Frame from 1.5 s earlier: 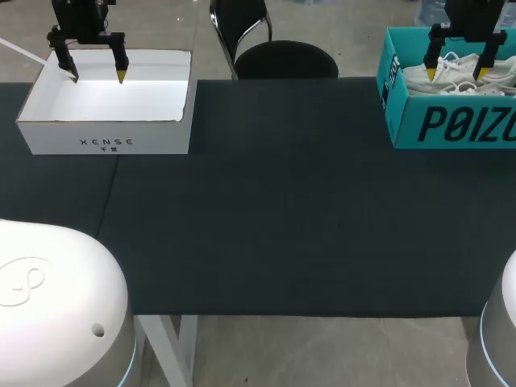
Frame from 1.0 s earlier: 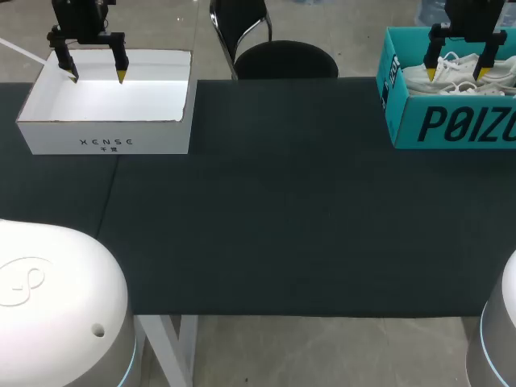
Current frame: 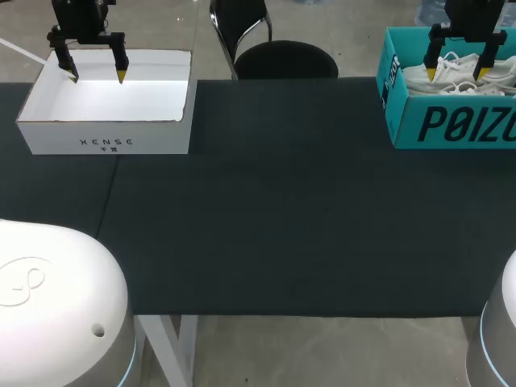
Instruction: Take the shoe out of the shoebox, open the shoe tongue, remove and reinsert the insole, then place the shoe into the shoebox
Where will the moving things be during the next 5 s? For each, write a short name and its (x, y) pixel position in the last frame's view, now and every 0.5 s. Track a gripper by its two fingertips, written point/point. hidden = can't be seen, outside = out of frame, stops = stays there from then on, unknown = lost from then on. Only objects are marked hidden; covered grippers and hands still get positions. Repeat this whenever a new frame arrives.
robot's right gripper: (432, 80)/(472, 80) (432, 80)/(472, 80) (432, 80)/(472, 80) (432, 80)/(472, 80) (432, 80)/(472, 80) (432, 80)/(472, 80) (432, 80)/(472, 80) (470, 62)/(512, 60) (511, 60)/outside (511, 80)/outside (514, 89)/outside

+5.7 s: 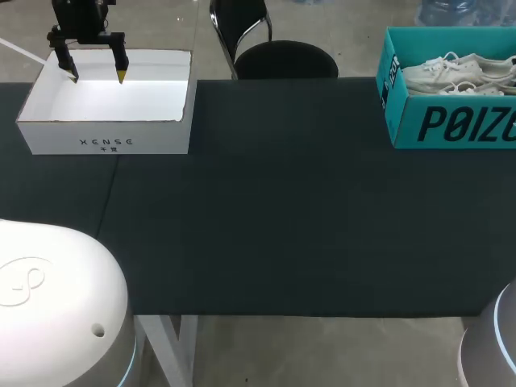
white sneaker: (477, 106) (484, 103) (482, 84) (479, 57) (451, 86) (411, 141) (384, 177) (372, 189) (370, 190) stops
robot's right gripper: outside outside outside outside outside (473, 115)/(478, 116) (445, 159)/(449, 160) (429, 172)/(433, 172) (422, 174)/(433, 176) (438, 145)/(480, 147) (468, 159)/(502, 149)

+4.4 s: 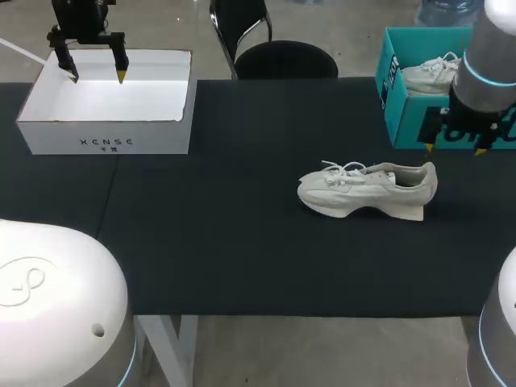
robot's right gripper: (431, 149)/(467, 153) (466, 157)/(503, 149) (475, 166)/(495, 148) (446, 159)/(455, 139) (475, 160)/(471, 135) (485, 179)/(488, 154) (488, 186)/(484, 157) (491, 196)/(483, 162) (472, 201)/(470, 172) (446, 214)/(446, 186) (431, 212)/(432, 184)

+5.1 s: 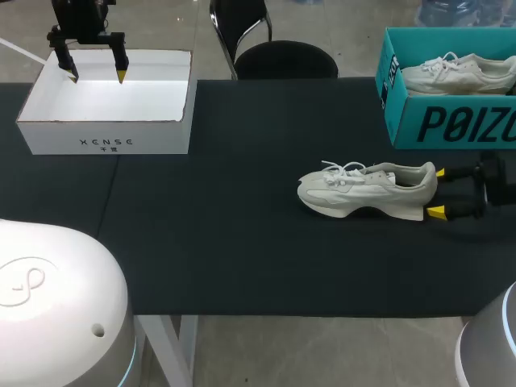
robot's left gripper: (80, 81)/(120, 81) (80, 81)/(120, 81) (80, 81)/(120, 81) (80, 81)/(120, 81) (91, 83)/(132, 83) (181, 129)/(223, 129) (209, 137)/(252, 137) (209, 136)/(252, 137) (269, 147)/(312, 148) (334, 154)/(377, 159) (358, 163)/(398, 172)
robot's right gripper: (428, 212)/(429, 184) (418, 214)/(419, 185) (411, 215)/(412, 186) (411, 215)/(410, 190) stops

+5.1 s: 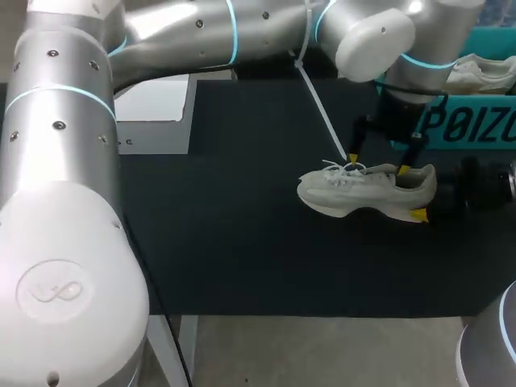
robot's left gripper: (357, 163)/(397, 171) (353, 167)/(391, 174) (358, 174)/(384, 179) (364, 163)/(365, 163) (362, 165)/(380, 168) (358, 173)/(396, 181) (364, 175)/(382, 179) (364, 165)/(366, 166) (343, 157)/(345, 157) (342, 160)/(372, 163) (347, 159)/(365, 160)

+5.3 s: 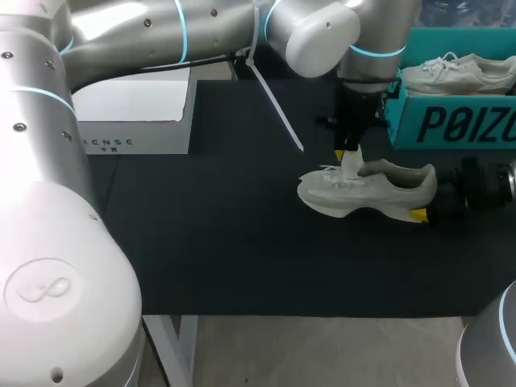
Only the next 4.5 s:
robot's left gripper: (343, 158)/(344, 158) (333, 164)/(334, 164) (337, 146)/(368, 152) (328, 156)/(363, 180) (332, 163)/(348, 198) (341, 156)/(335, 192) (325, 147)/(324, 157) (348, 143)/(348, 143) (379, 157)/(379, 157) (383, 157)/(383, 157)

